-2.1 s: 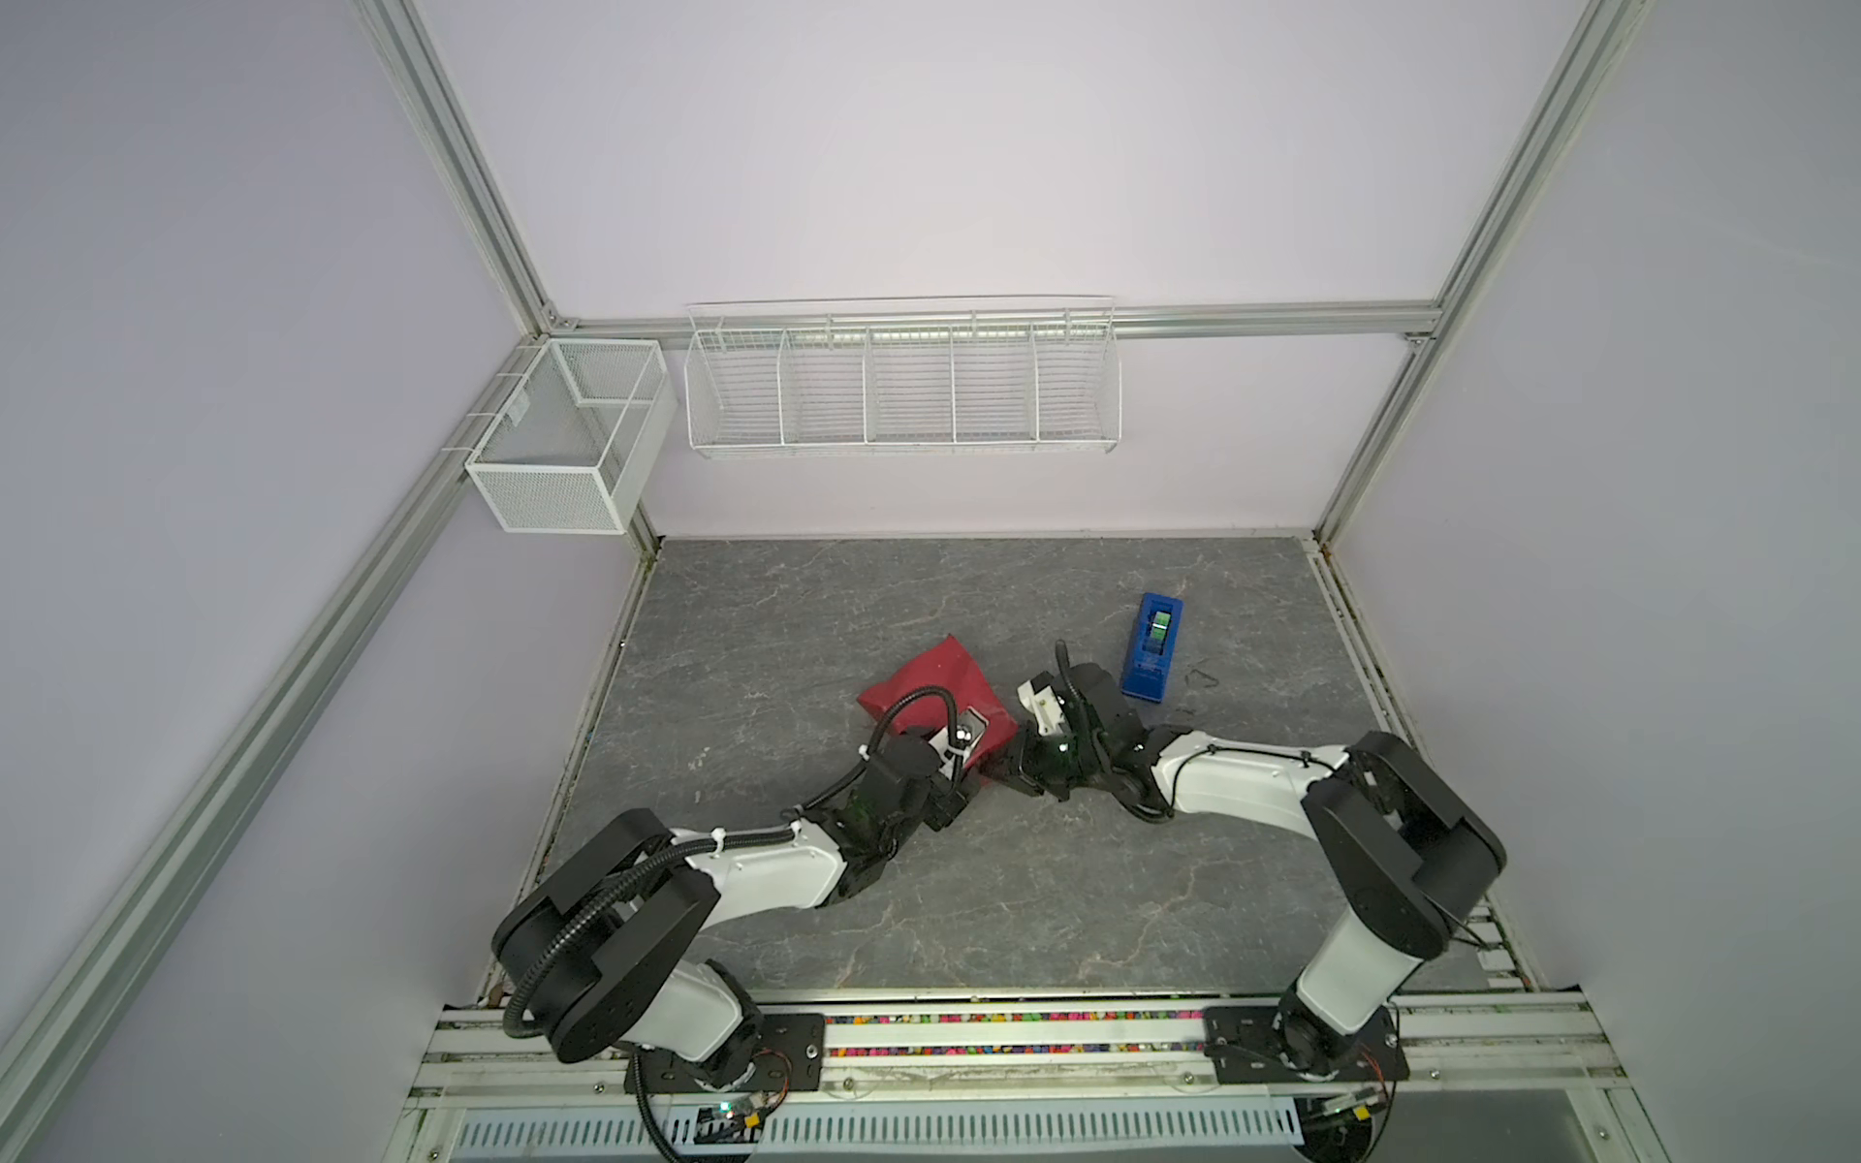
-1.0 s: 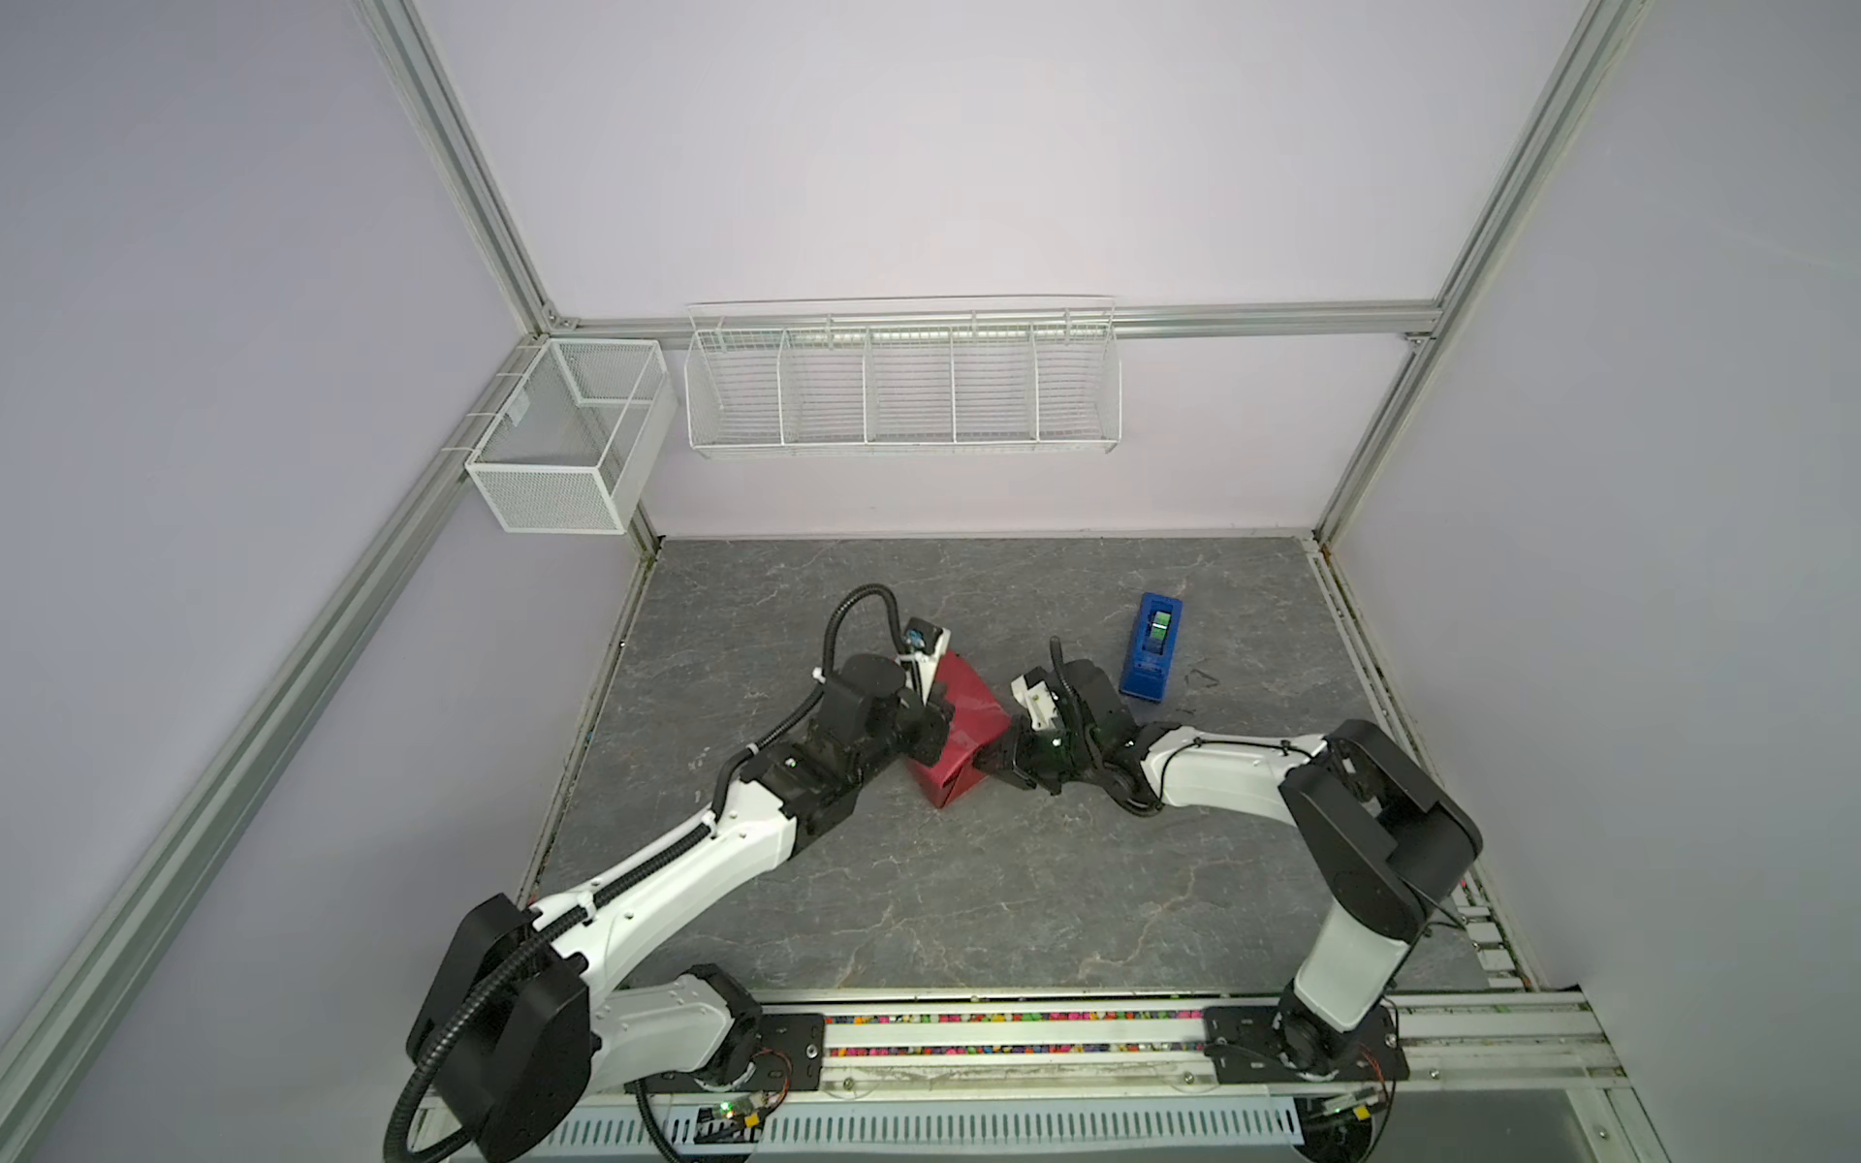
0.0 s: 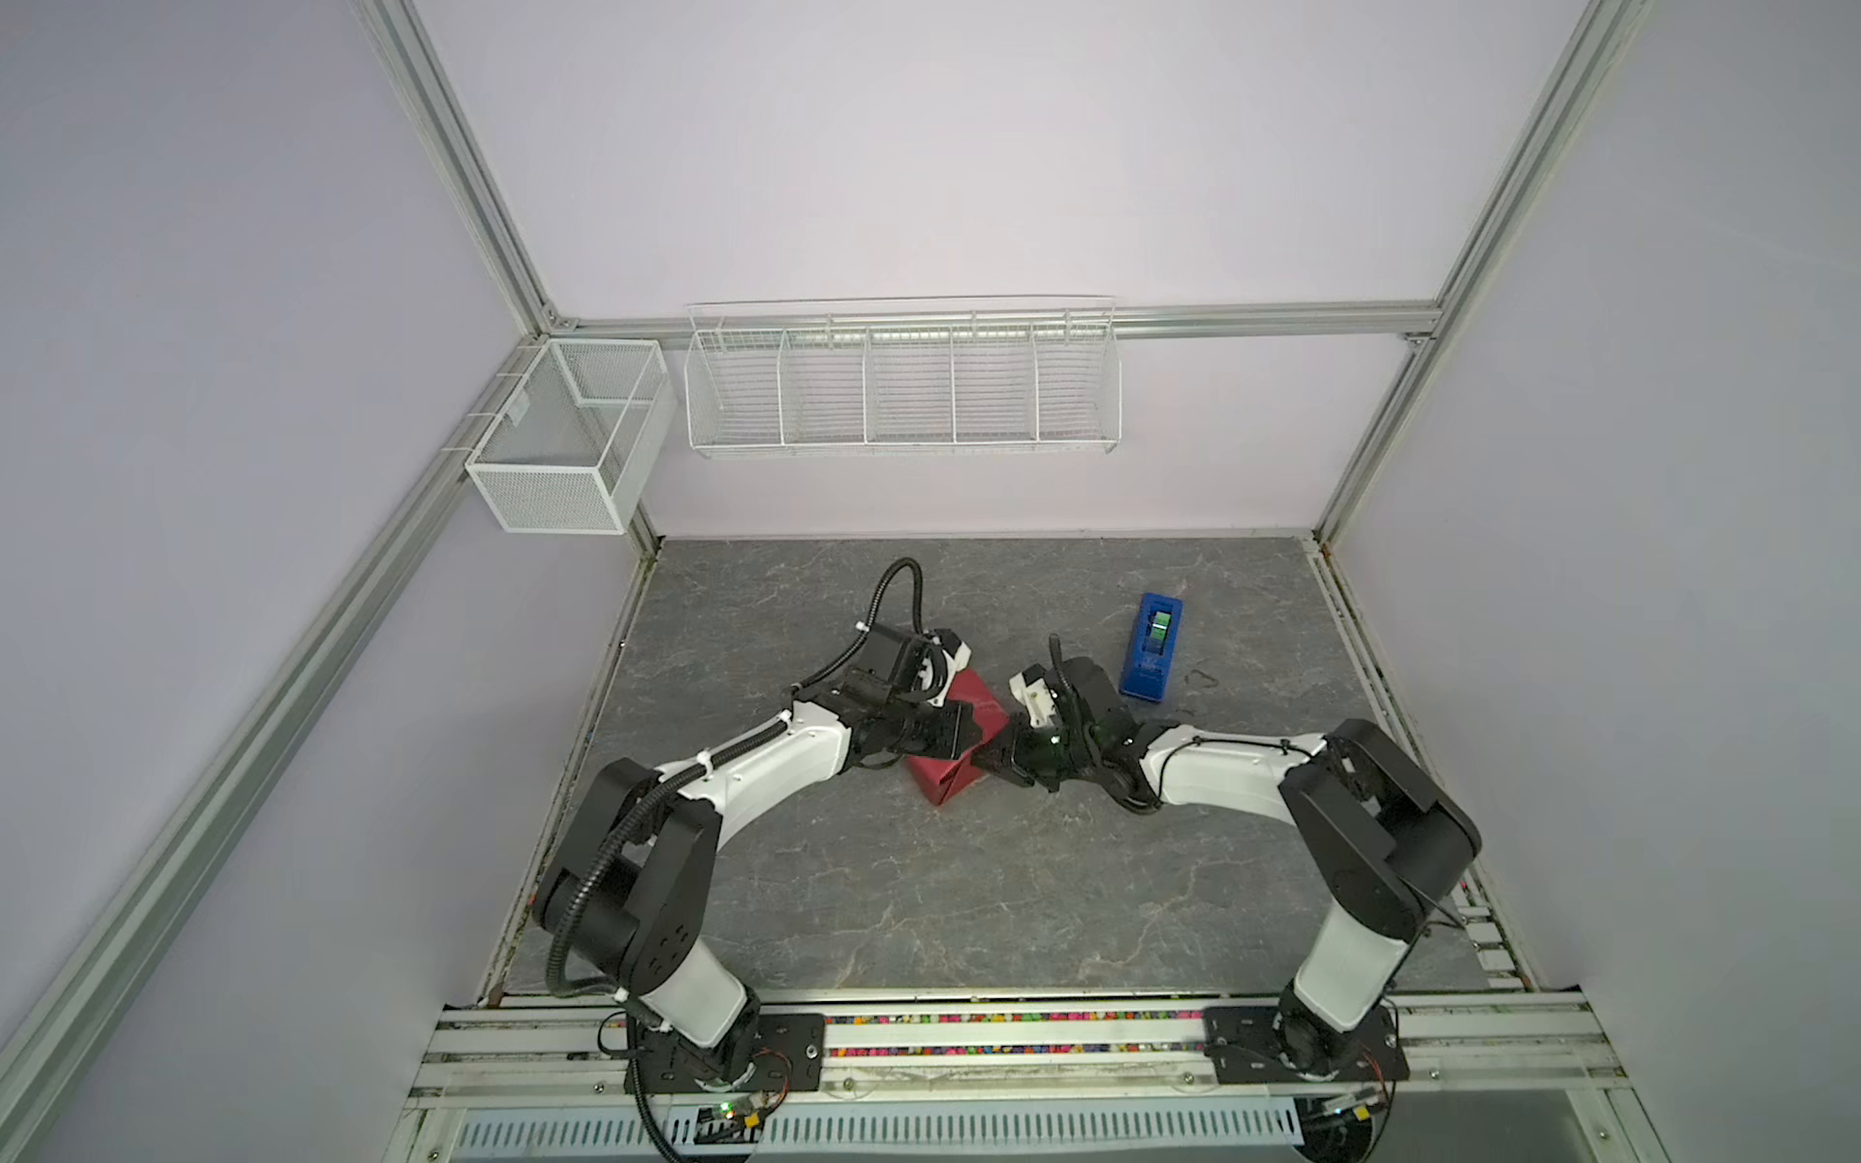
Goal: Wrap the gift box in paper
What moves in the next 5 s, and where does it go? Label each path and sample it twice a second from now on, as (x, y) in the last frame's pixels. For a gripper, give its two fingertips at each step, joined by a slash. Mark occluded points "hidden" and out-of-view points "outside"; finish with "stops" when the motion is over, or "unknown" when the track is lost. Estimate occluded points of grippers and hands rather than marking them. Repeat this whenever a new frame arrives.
gift box in red wrapping paper: (936, 718) (936, 718) (936, 718) (936, 718) (936, 718) (936, 718) (936, 718) (936, 718) (932, 722) (954, 729) (1011, 748)
left gripper: (977, 736)/(974, 747) (960, 727)/(957, 739) (946, 719)/(943, 731) (946, 714)/(943, 726) (973, 725)/(970, 736) (971, 739)/(965, 747) (958, 739)/(953, 748) (924, 739)/(921, 750) (921, 721)/(918, 733) (942, 712)/(939, 723) (1000, 734)/(994, 742)
right gripper: (971, 756)/(977, 765) (971, 754)/(977, 765) (971, 753)/(977, 765) (971, 753)/(977, 765) (971, 753)/(977, 765) (971, 753)/(977, 765) (973, 740)/(978, 751) (976, 708)/(982, 718) (956, 748)/(963, 757) (970, 787)/(979, 796) (1069, 717)/(1081, 728)

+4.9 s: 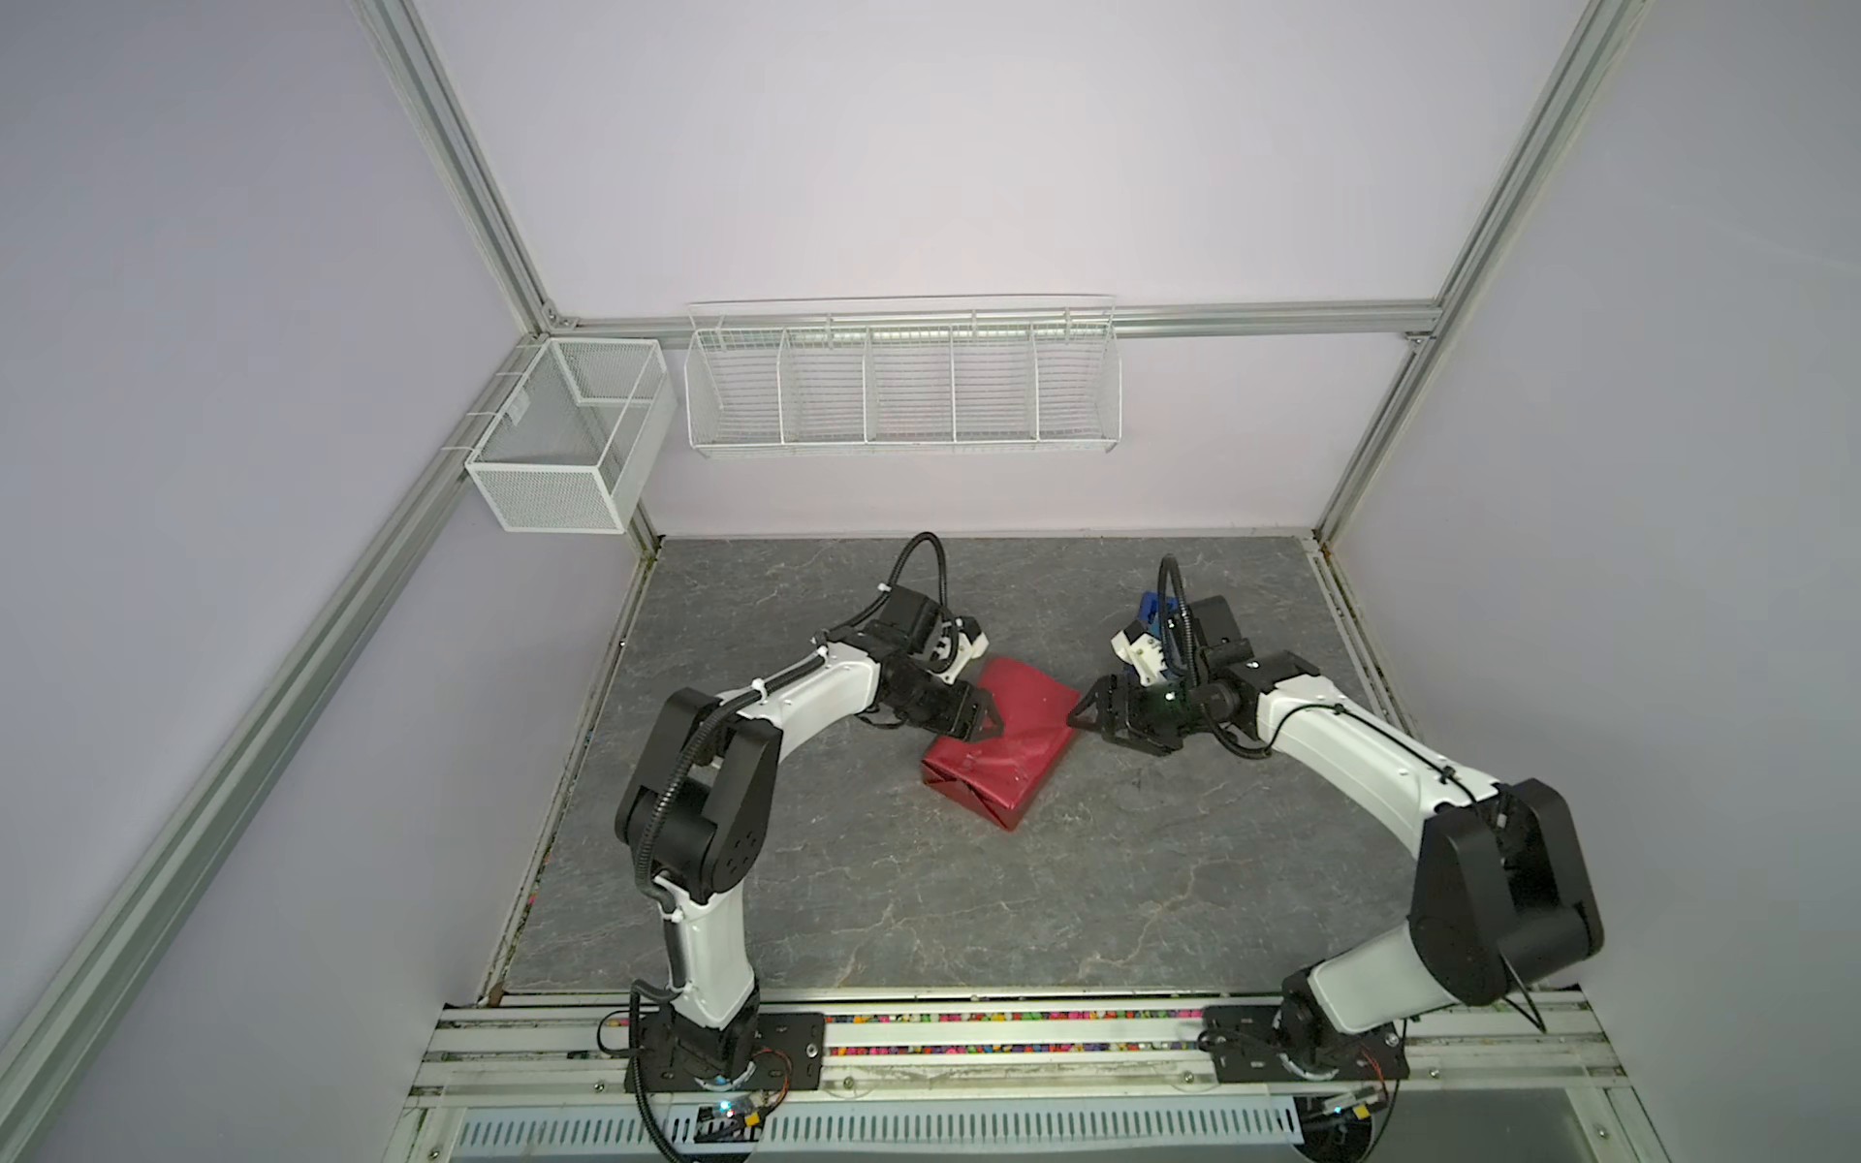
gift box in red wrapping paper: (1006, 739) (1032, 784) (1041, 800) (1041, 800) (1030, 821) (1013, 835) (1004, 837) (992, 844) stops
left gripper: (995, 724)/(989, 733) (1021, 772)/(1015, 781) (1021, 776)/(1015, 785) (1021, 759)/(1015, 768) (1012, 770)/(1007, 778) (1002, 785)/(997, 794) stops
right gripper: (1067, 715)/(1076, 724) (1076, 724)/(1100, 744) (1073, 739)/(1117, 765) (1102, 747)/(1128, 788) (1050, 807)/(1095, 848) (1052, 809)/(1096, 854) (1046, 790)/(1092, 839) (1032, 783)/(1079, 834) (1033, 787)/(1077, 831) (1039, 793)/(1080, 825) (1044, 800)/(1082, 820)

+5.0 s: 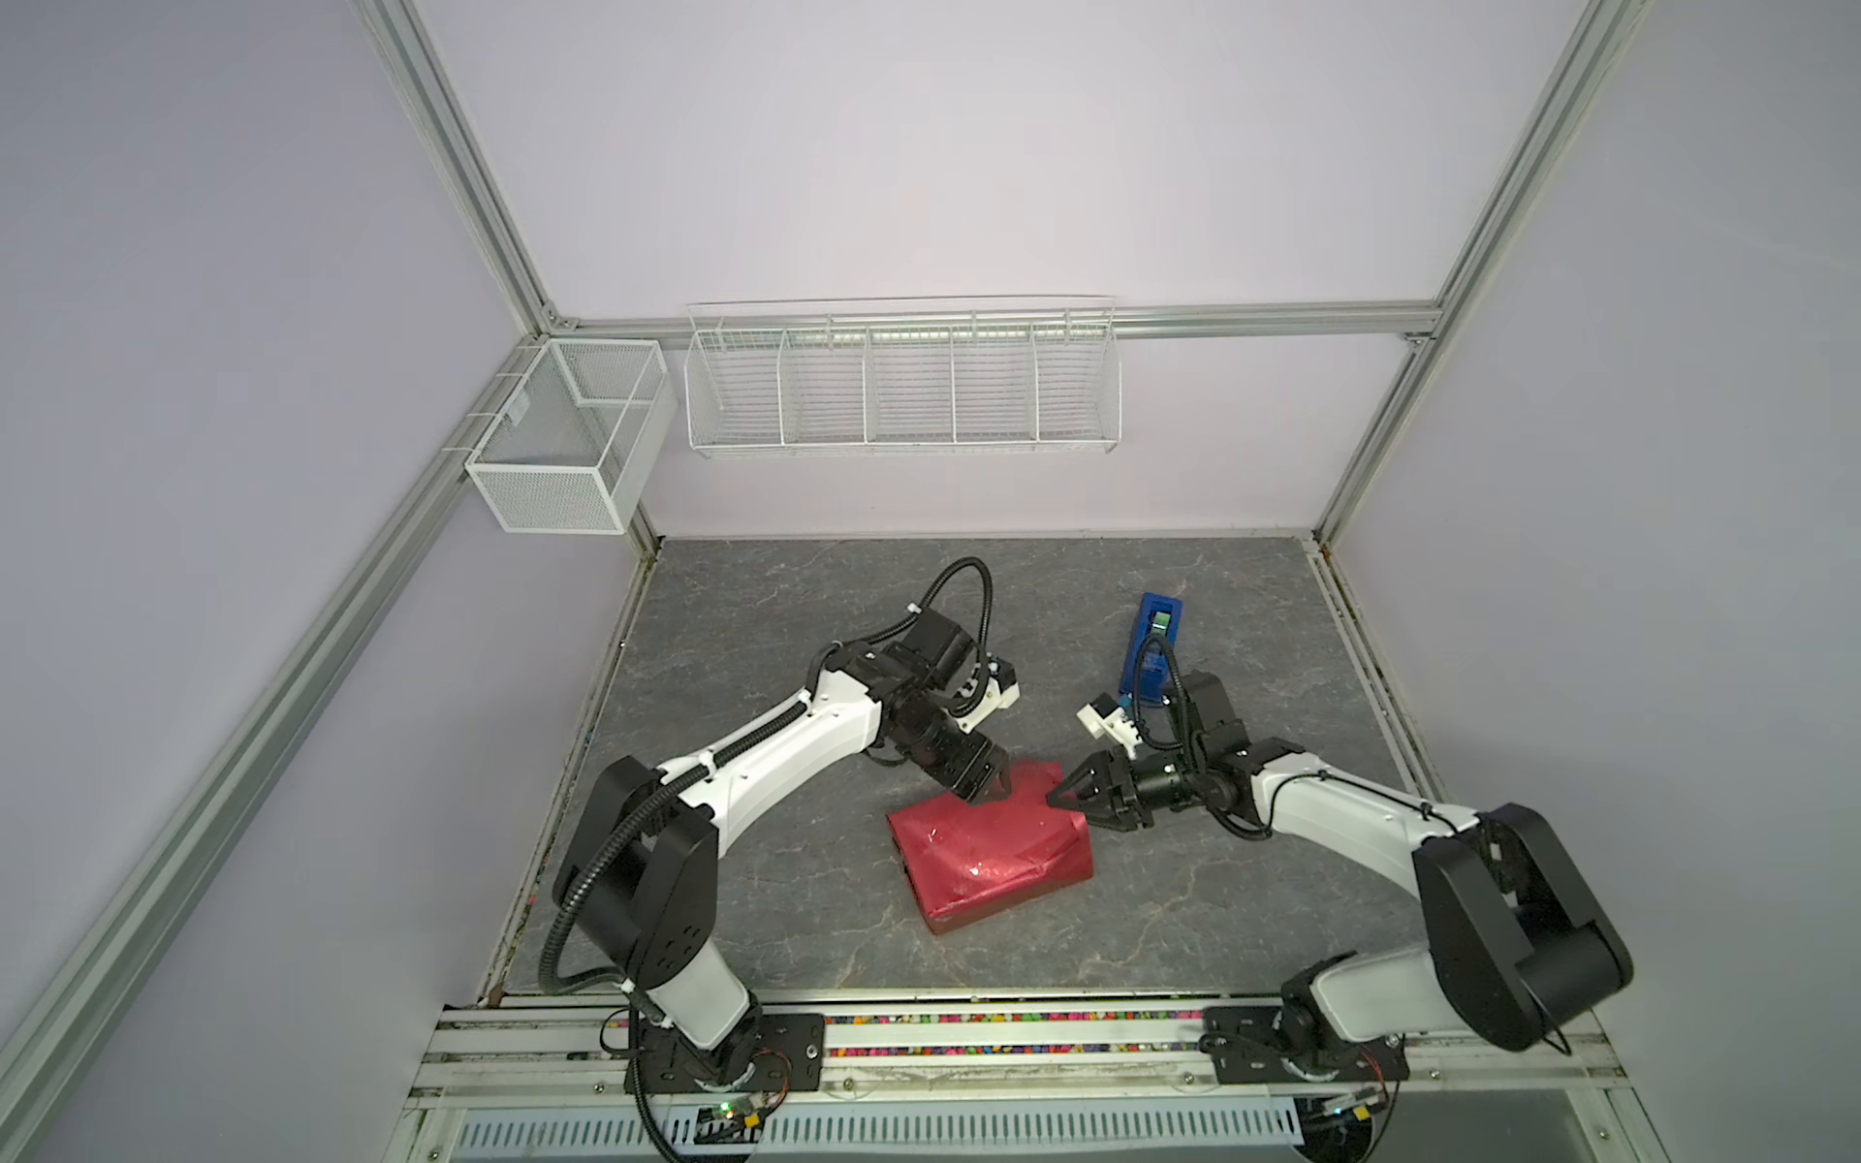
gift box in red wrapping paper: (989, 846) (1026, 826) (1063, 806) (1047, 820) (1024, 837) (1024, 837) (1024, 837) (1015, 833) (1000, 826) (975, 812) (954, 783)
left gripper: (1006, 794)/(1000, 802) (993, 775)/(986, 785) (980, 757)/(971, 768) (968, 743)/(961, 754) (960, 732)/(955, 743) (964, 727)/(959, 738) (967, 723)/(964, 732) (965, 734)/(961, 743) (959, 756)/(954, 765) (924, 762)/(918, 771) (890, 769)/(886, 780)
right gripper: (1044, 800)/(1082, 820) (1044, 785)/(1084, 804) (1044, 770)/(1087, 788) (1040, 770)/(1076, 786) (1035, 773)/(1064, 789) (1035, 773)/(1063, 792) (1035, 773)/(1062, 795) (1037, 801)/(1060, 822) (1040, 848)/(1057, 864) (1032, 840)/(1047, 855) (1022, 771)/(1035, 783)

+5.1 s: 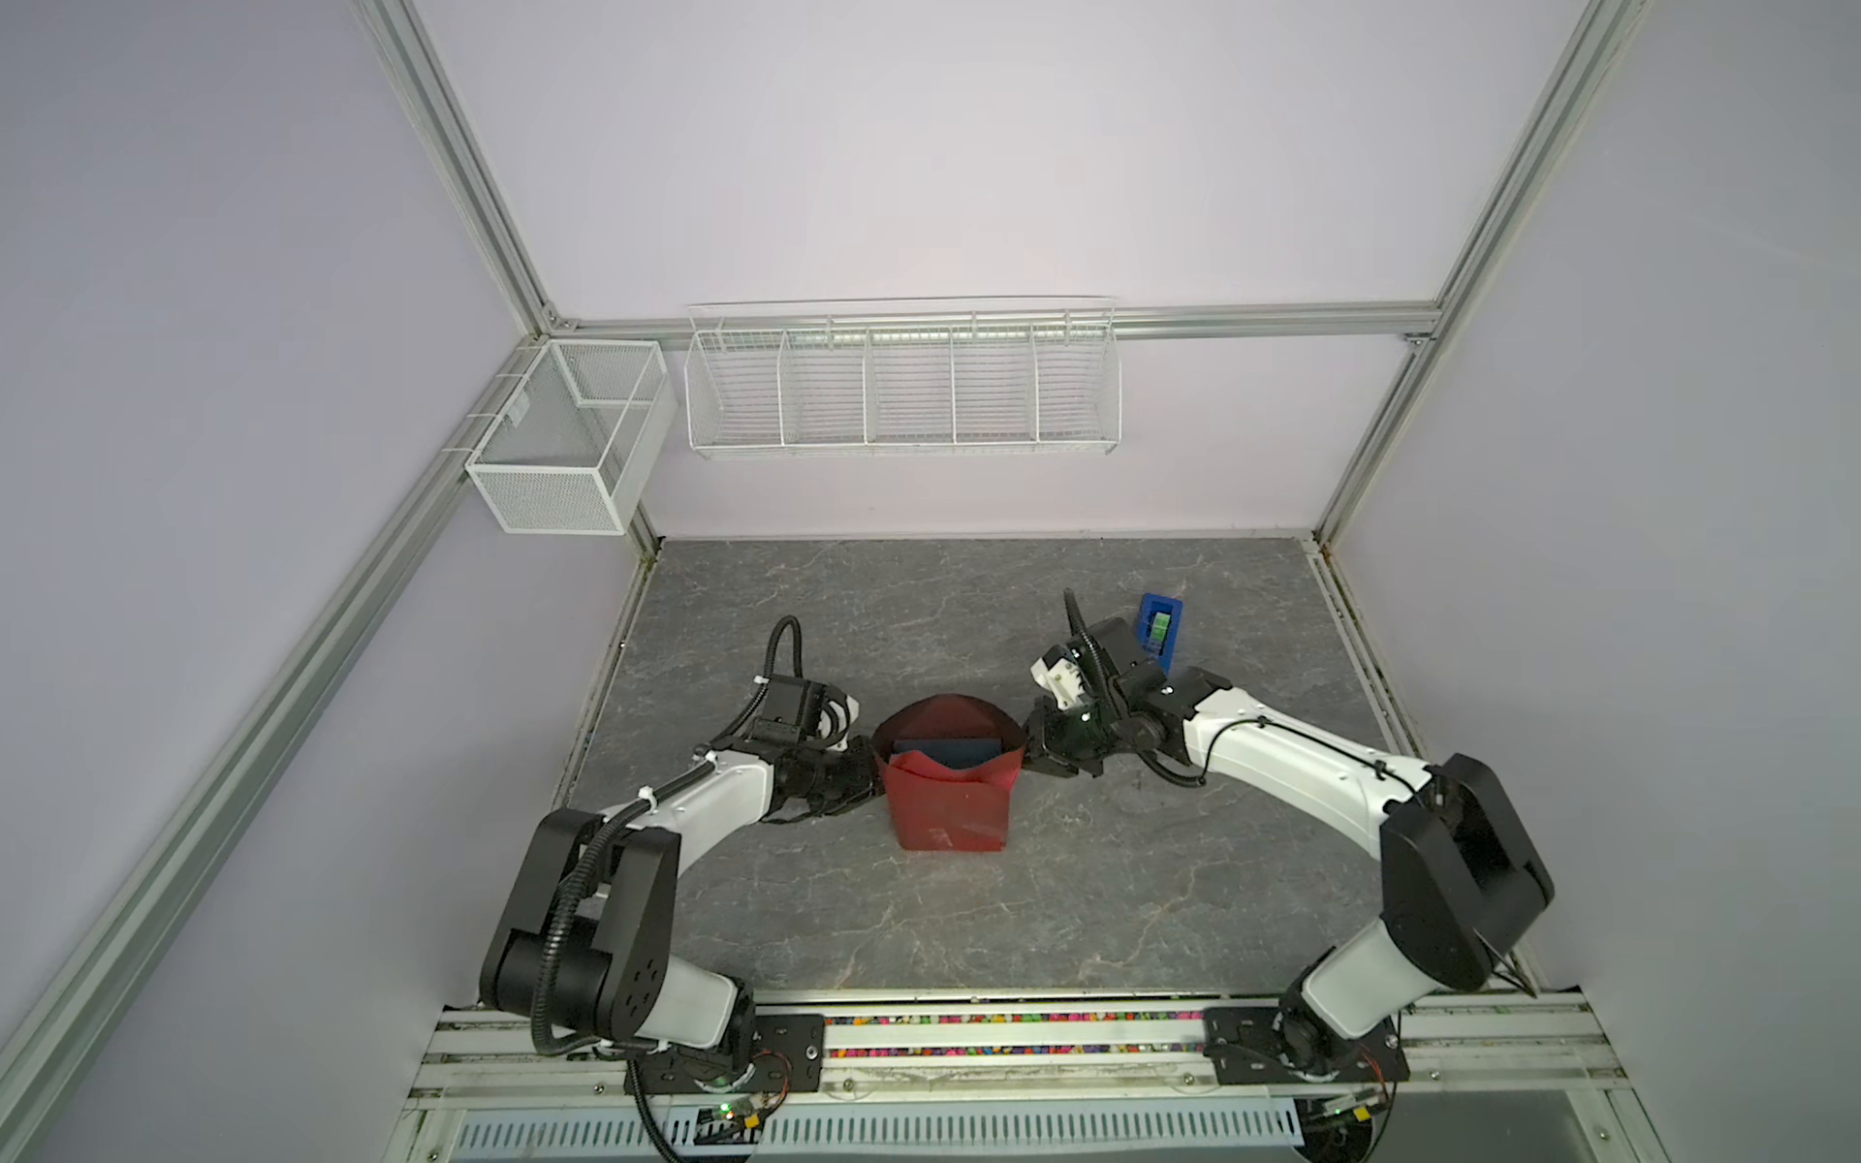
gift box in red wrapping paper: (951, 776) (960, 776) (960, 776) (960, 776) (960, 776) (960, 770) (970, 760) (976, 751) stops
left gripper: (884, 770)/(881, 782) (887, 733)/(887, 744) (904, 730)/(897, 766) (900, 755)/(898, 801) (902, 783)/(898, 830) (926, 789)/(914, 833) (952, 768)/(928, 818) (963, 743)/(935, 795) (957, 733)/(933, 786) (954, 734)/(932, 787) (943, 728)/(927, 780)
right gripper: (1021, 756)/(1032, 768) (1050, 730)/(1058, 741) (1042, 747)/(1088, 785) (1008, 806)/(1061, 847) (985, 816)/(1039, 857) (972, 804)/(1027, 845) (984, 776)/(1031, 821) (994, 752)/(1032, 801) (1003, 738)/(1032, 789) stops

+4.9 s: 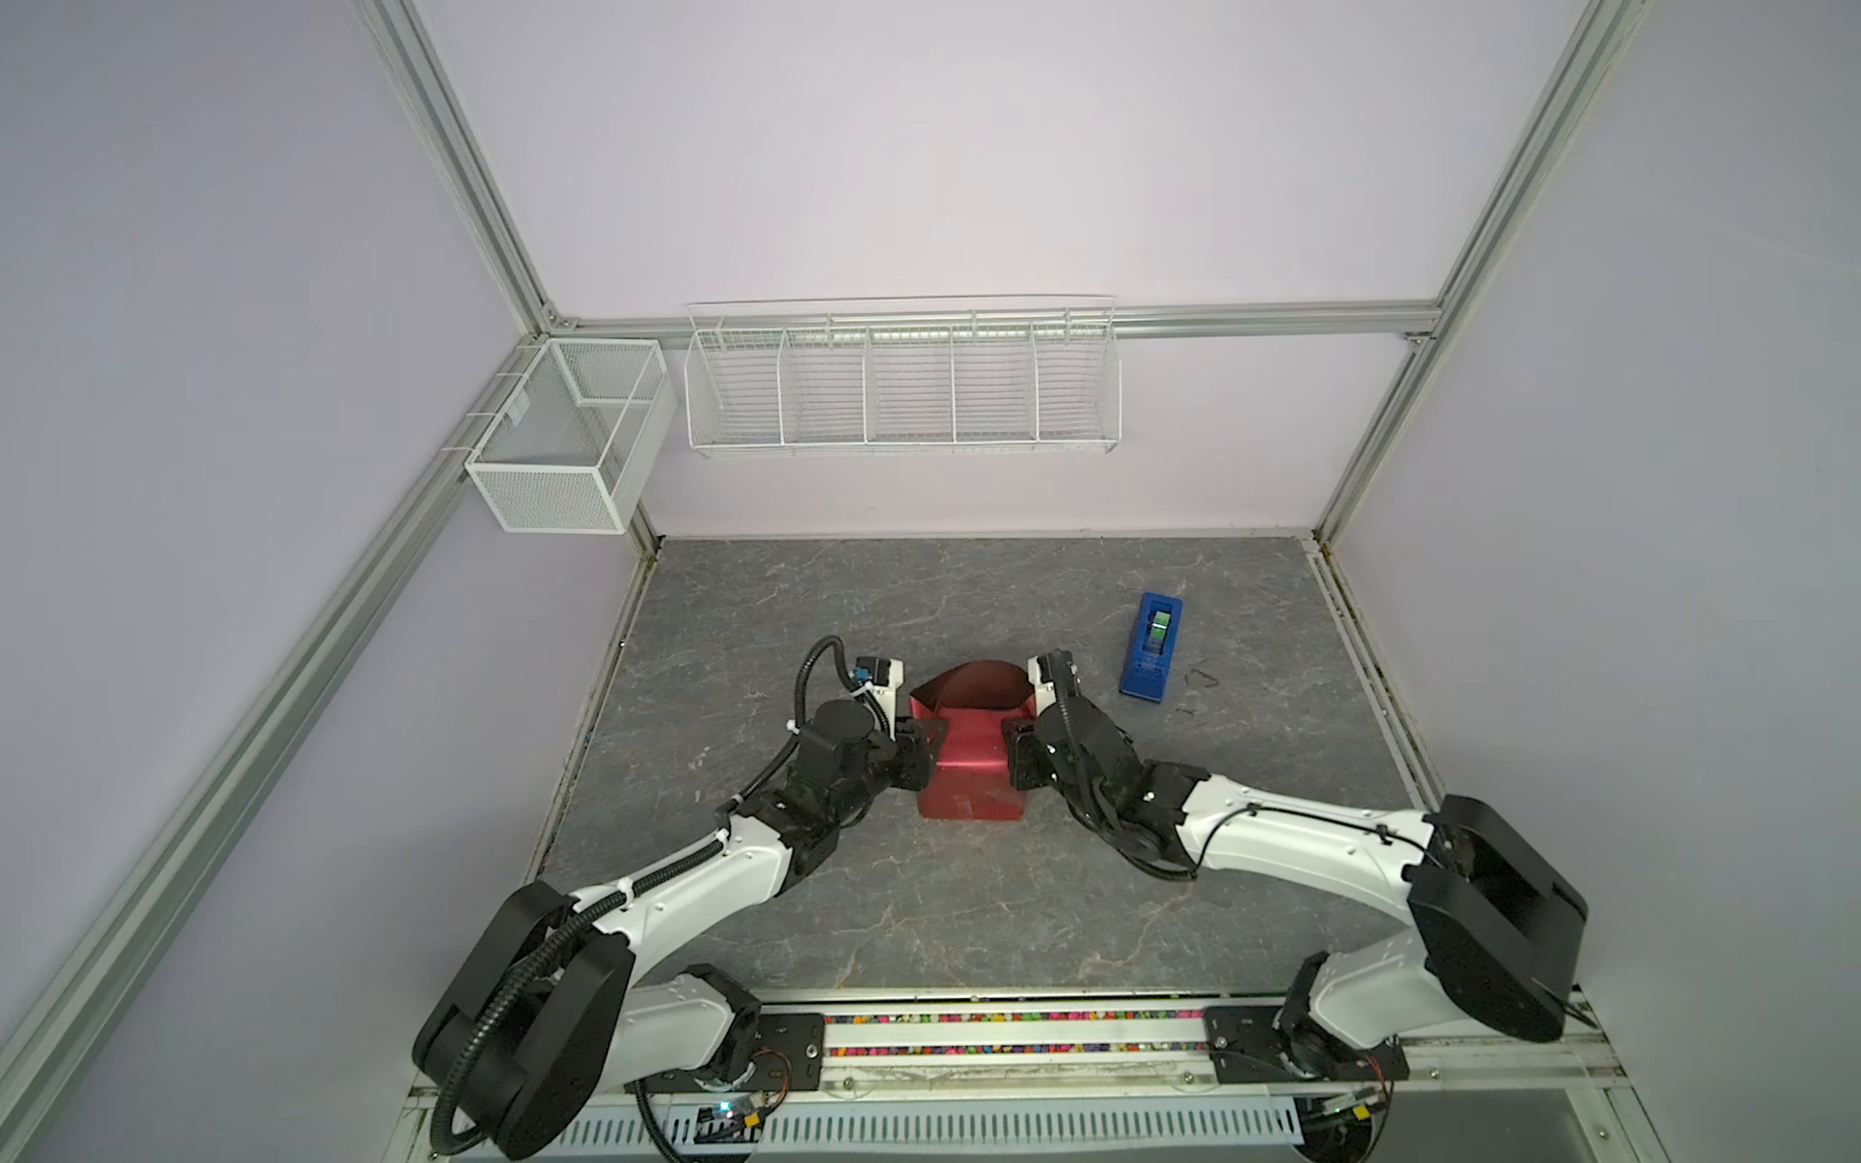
left gripper: (945, 730)/(928, 782) (933, 721)/(925, 773) (936, 701)/(928, 753) (938, 703)/(931, 755) (939, 704)/(933, 756) (939, 706)/(933, 756) (912, 696)/(906, 743) (918, 698)/(910, 747) (927, 698)/(918, 747) (939, 692)/(925, 744) (948, 689)/(933, 741)
right gripper: (1006, 730)/(1021, 785) (1012, 730)/(1018, 779) (1003, 704)/(1012, 753) (1003, 691)/(1014, 742) (993, 689)/(1006, 741) (968, 704)/(984, 753) stops

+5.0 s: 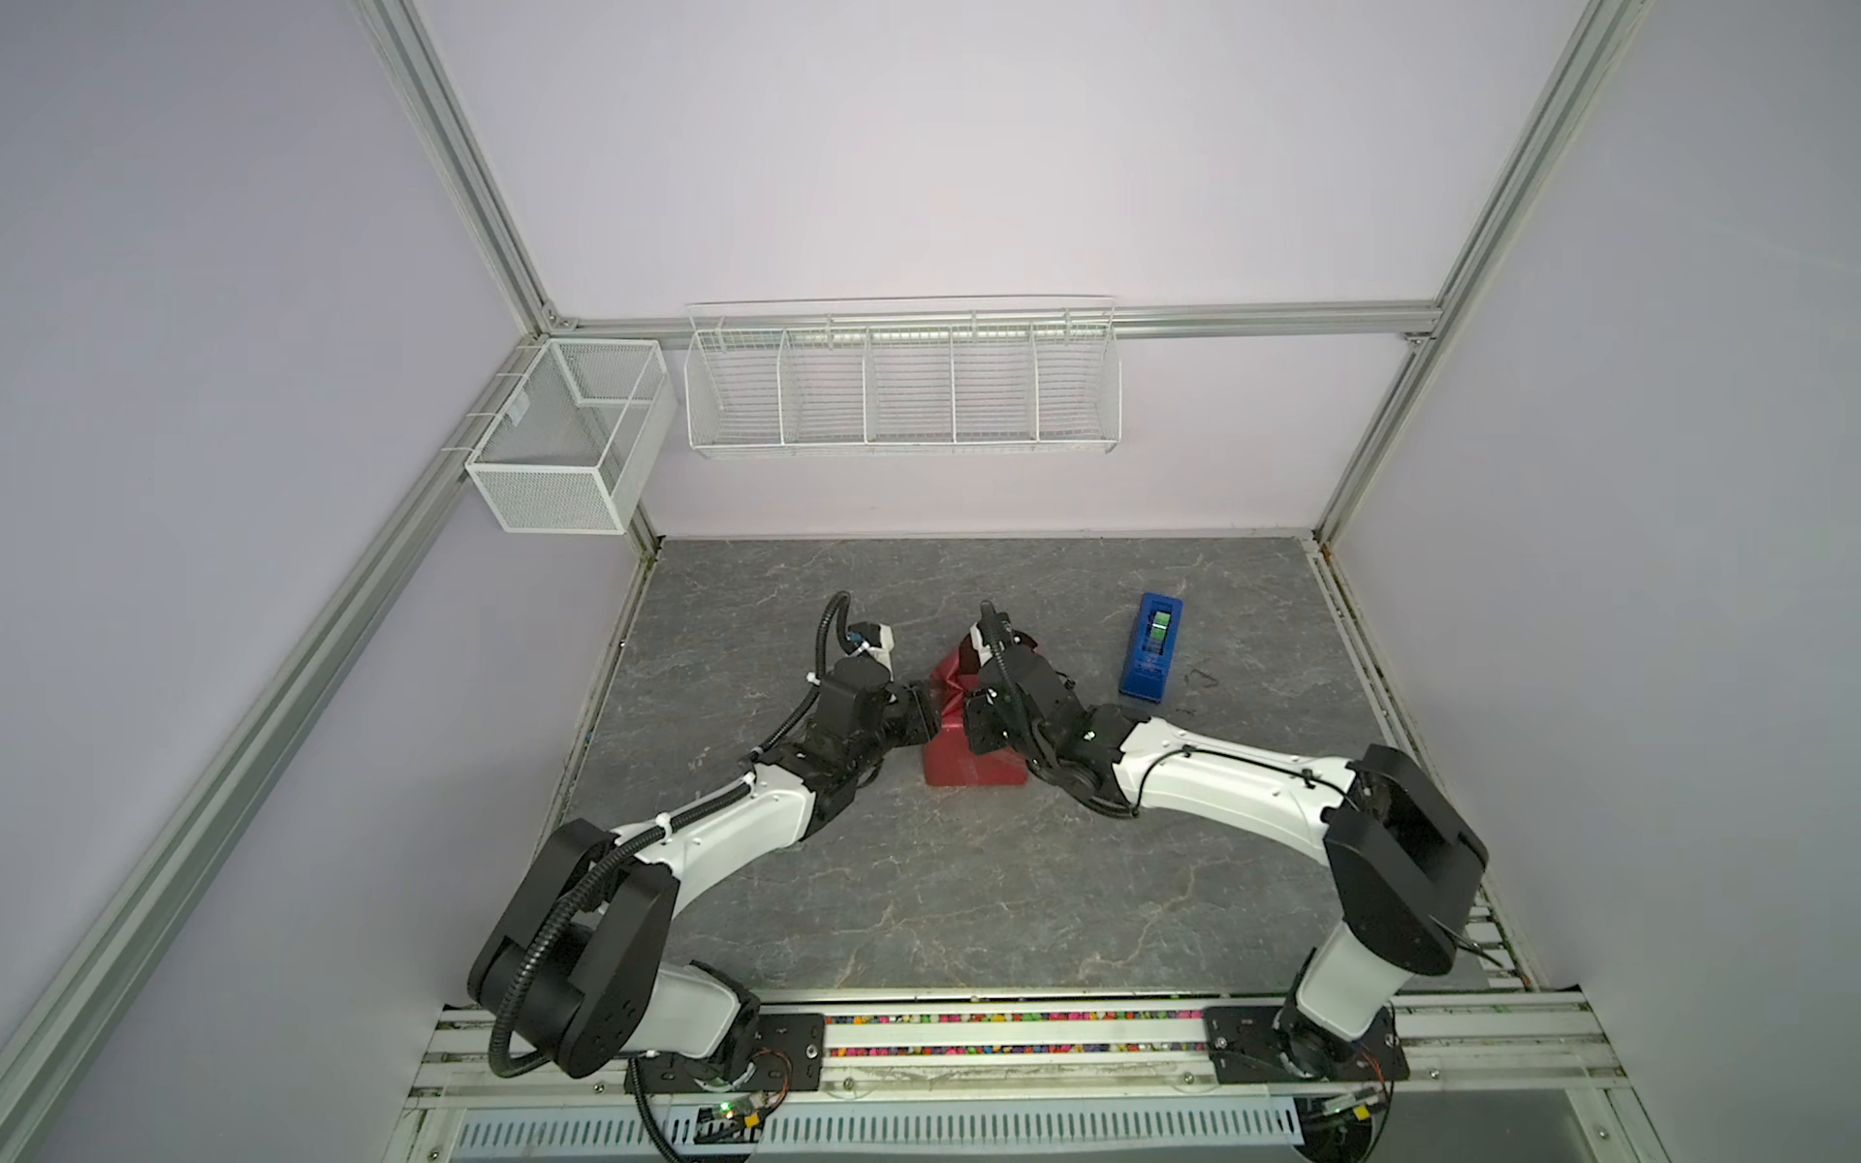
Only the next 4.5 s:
right gripper: (965, 704)/(980, 753) (980, 689)/(994, 743) (971, 683)/(993, 731) (952, 683)/(983, 724) (948, 677)/(977, 718) (930, 683)/(960, 715) (936, 676)/(965, 708) (929, 675)/(958, 704) (917, 674)/(944, 697) (932, 679)/(958, 699)

